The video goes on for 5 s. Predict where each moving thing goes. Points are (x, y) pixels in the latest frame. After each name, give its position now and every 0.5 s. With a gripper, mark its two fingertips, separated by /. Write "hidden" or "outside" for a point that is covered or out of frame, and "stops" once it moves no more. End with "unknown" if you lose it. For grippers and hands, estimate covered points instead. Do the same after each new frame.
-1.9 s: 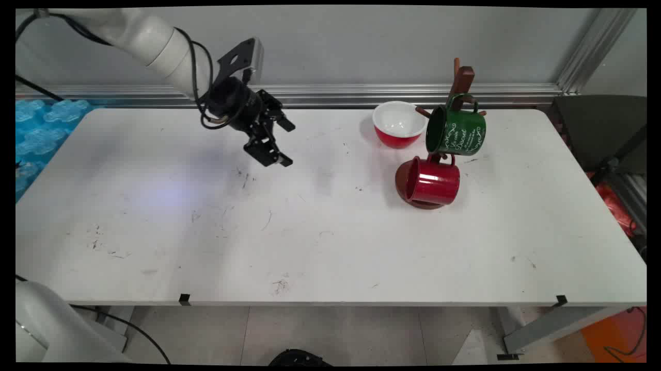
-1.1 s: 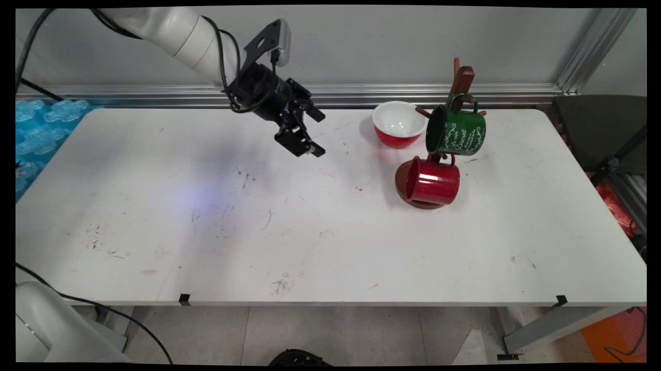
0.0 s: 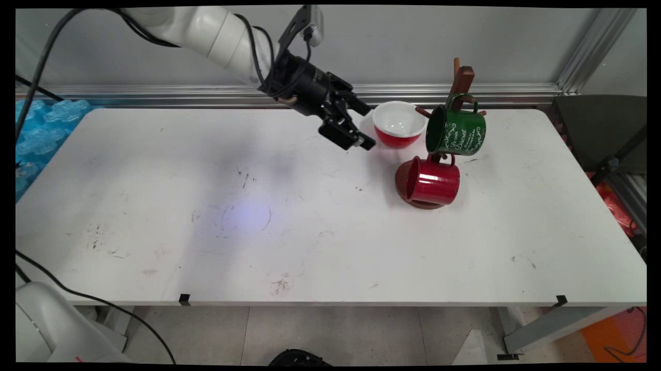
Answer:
robot gripper: (373, 144)/(370, 110) (398, 145)/(391, 111) (420, 144)/(410, 112) (437, 149)/(424, 119) (452, 154)/(438, 125) (462, 153)/(447, 126) (461, 150)/(451, 131) (461, 146)/(454, 135) (464, 147)/(458, 138) (466, 148)/(461, 139) (461, 150)/(456, 141)

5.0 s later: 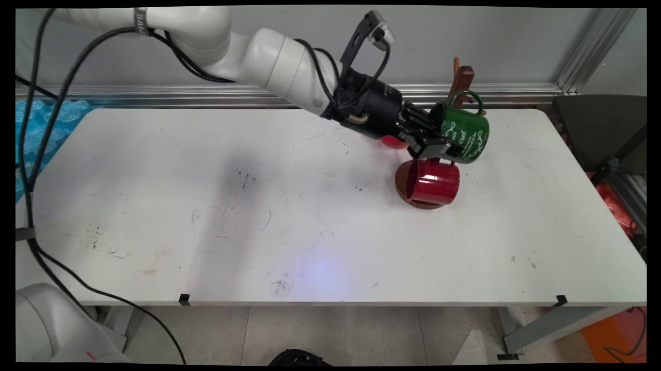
green mug with white lettering: (459, 131) (415, 145) (369, 144) (353, 130) (338, 119) (326, 116) (318, 116) (312, 117) (308, 122) (304, 133) (308, 145)
robot gripper: (461, 150)/(456, 141) (413, 165)/(411, 155) (366, 163)/(365, 154) (347, 148)/(348, 139) (331, 136)/(333, 128) (319, 132)/(321, 124) (309, 131)/(311, 124) (304, 132)/(306, 125) (299, 136)/(302, 129) (296, 147)/(298, 140) (300, 161)/(302, 153)

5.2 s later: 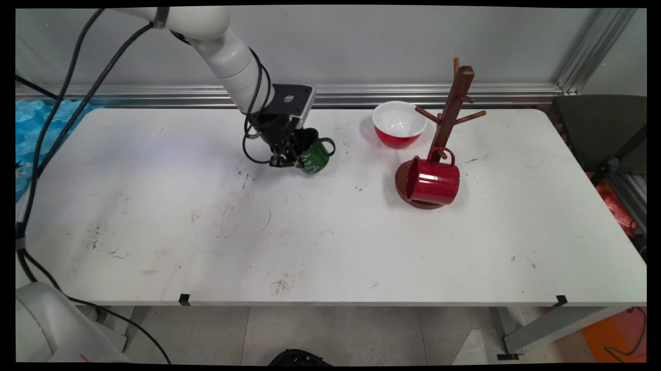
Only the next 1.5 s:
green mug with white lettering: (311, 150) (317, 160) (321, 164) (321, 165)
robot gripper: (303, 166)/(305, 159) (308, 174)/(310, 167) (311, 179)/(313, 171) (312, 182)/(314, 173)

